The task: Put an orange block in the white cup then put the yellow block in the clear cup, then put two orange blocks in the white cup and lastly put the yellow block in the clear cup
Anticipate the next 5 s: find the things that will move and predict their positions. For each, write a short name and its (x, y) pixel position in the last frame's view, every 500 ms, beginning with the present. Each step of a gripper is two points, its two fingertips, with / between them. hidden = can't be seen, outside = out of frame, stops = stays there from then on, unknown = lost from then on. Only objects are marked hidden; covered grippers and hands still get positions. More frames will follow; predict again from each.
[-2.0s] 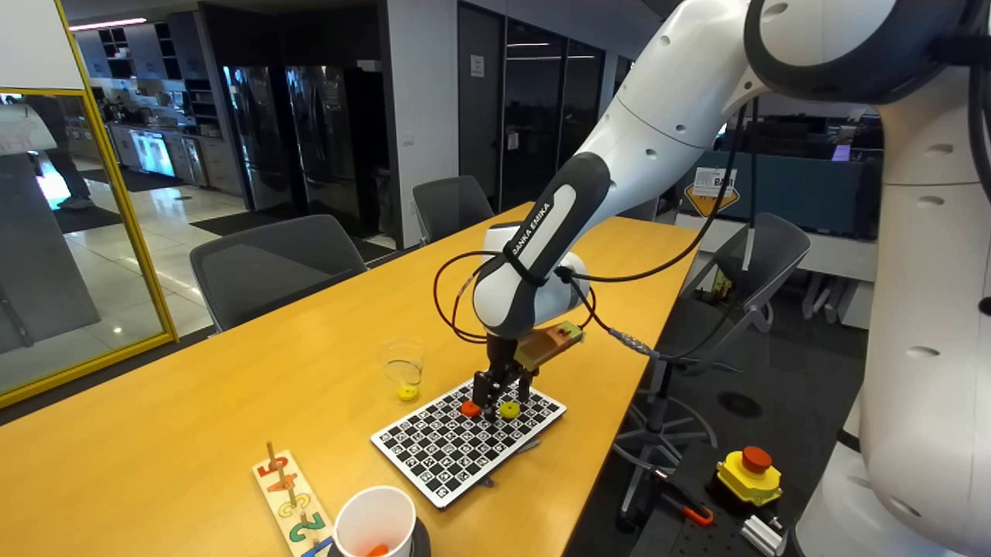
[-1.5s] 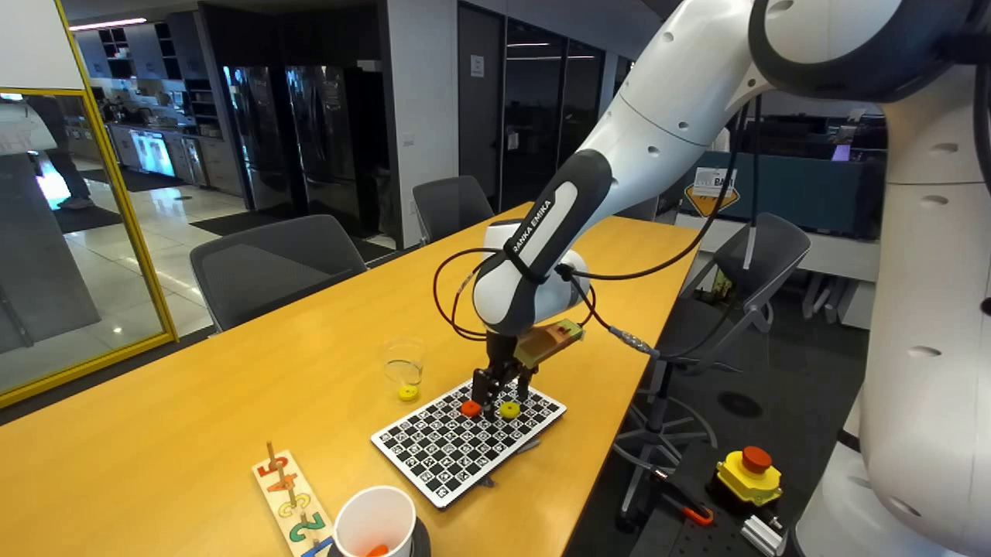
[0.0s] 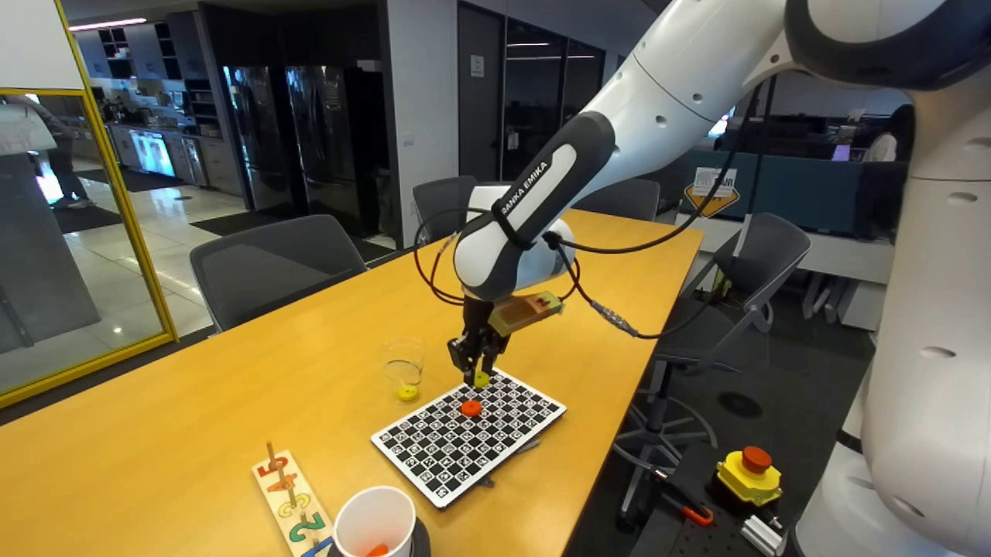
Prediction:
yellow round block: (480, 379) (427, 348) (416, 368) (406, 387) stops
gripper: (486, 376)/(471, 384) (432, 341)/(416, 349) (414, 335)/(397, 342) (416, 335)/(390, 346) (430, 336)/(393, 353) (461, 357)/(423, 376) (485, 386)/(448, 407) (493, 397)/(454, 416) (494, 404)/(455, 420) (490, 397)/(451, 413) (482, 402)/(457, 412)

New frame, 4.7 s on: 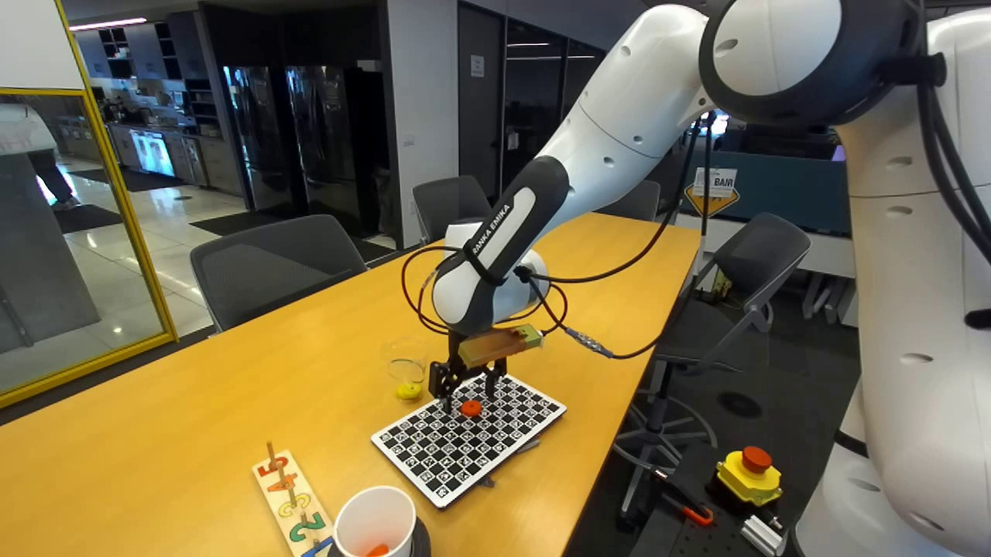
orange round block: (471, 408) (472, 407) (468, 408) (439, 426) (410, 446) (397, 467) (386, 488) (380, 510) (378, 532) (376, 546) (376, 546)
gripper: (488, 396)/(450, 412) (480, 402)/(461, 409) (474, 404)/(457, 411) (446, 418)/(426, 428) (416, 436)/(393, 453) (396, 457)/(372, 479) (387, 479)/(363, 504) (387, 484)/(358, 515) (404, 464)/(351, 520) (477, 431)/(423, 482) (572, 381)/(519, 415)

